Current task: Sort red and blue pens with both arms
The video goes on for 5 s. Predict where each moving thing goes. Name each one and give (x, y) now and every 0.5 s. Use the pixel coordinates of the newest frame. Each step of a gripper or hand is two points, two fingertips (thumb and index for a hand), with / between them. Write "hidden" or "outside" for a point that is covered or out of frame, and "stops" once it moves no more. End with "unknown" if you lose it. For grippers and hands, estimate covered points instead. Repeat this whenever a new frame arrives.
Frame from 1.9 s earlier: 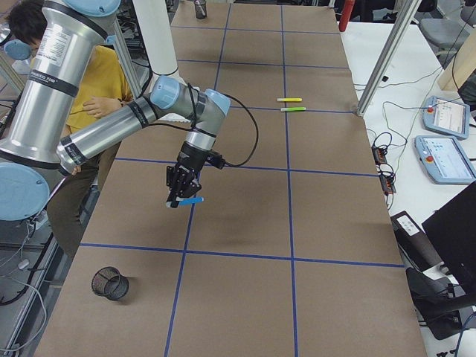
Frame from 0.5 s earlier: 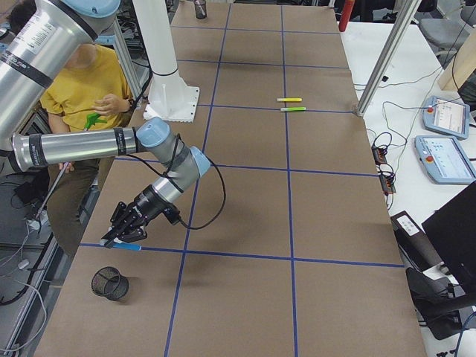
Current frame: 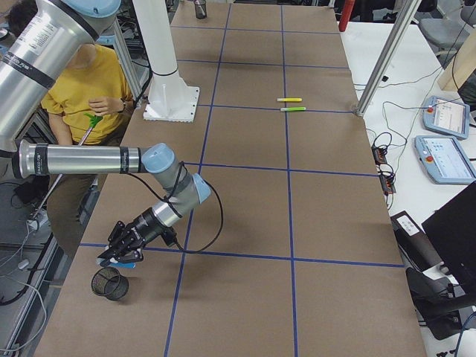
blue pen: (116, 263) (109, 267) (102, 270) (96, 275) (93, 281) (96, 283) (102, 282) (108, 280) stops
human hand on the right: (91, 100)/(89, 105) (92, 102)/(88, 107) (92, 103)/(88, 109) (94, 105)/(89, 111) (97, 106)/(95, 113) (97, 107)/(96, 113) (96, 107)/(94, 113) (95, 107)/(93, 114) (88, 103)/(83, 110) (84, 101)/(78, 107) (90, 104)/(86, 110)
robot's right gripper: (100, 259)/(102, 263) (100, 267)/(101, 272) (86, 267)/(87, 273) (79, 268)/(80, 273) (77, 278)/(77, 284) (77, 277)/(77, 283) (76, 276)/(76, 281) (73, 271)/(73, 286) (75, 262)/(76, 292) (84, 257)/(88, 286) (104, 256)/(112, 284)

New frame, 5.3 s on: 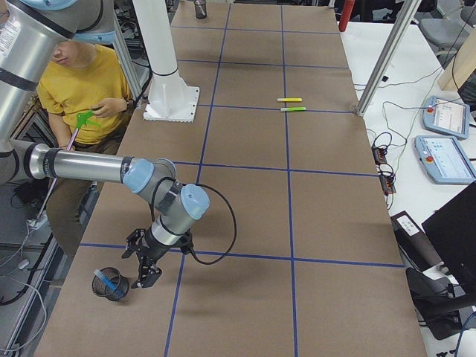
human hand on the right: (93, 106)/(91, 112) (96, 108)/(92, 113) (98, 109)/(94, 114) (96, 105)/(91, 111) (91, 100)/(87, 106) (88, 96)/(83, 102) (86, 96)/(81, 102) (84, 96)/(78, 103) (89, 98)/(82, 106) (103, 104)/(95, 113) (101, 105)/(95, 113)
robot's right gripper: (125, 258)/(134, 286) (177, 247)/(189, 272) (231, 216)/(240, 240) (262, 217)/(266, 242) (256, 225)/(257, 251) (252, 223)/(253, 249) (248, 223)/(249, 248) (248, 224)/(249, 248) (247, 223)/(249, 248) (245, 224)/(246, 249) (243, 226)/(246, 250)

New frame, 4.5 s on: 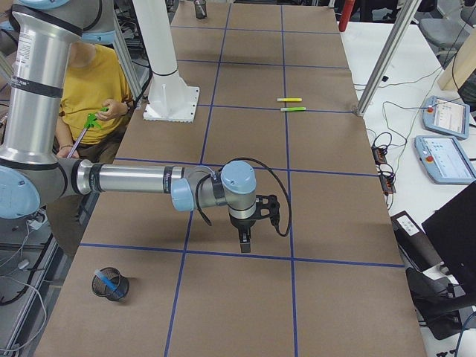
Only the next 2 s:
human hand on the right: (103, 104)/(95, 113) (101, 105)/(95, 113) (99, 106)/(94, 113) (89, 100)/(86, 108) (80, 95)/(80, 104)

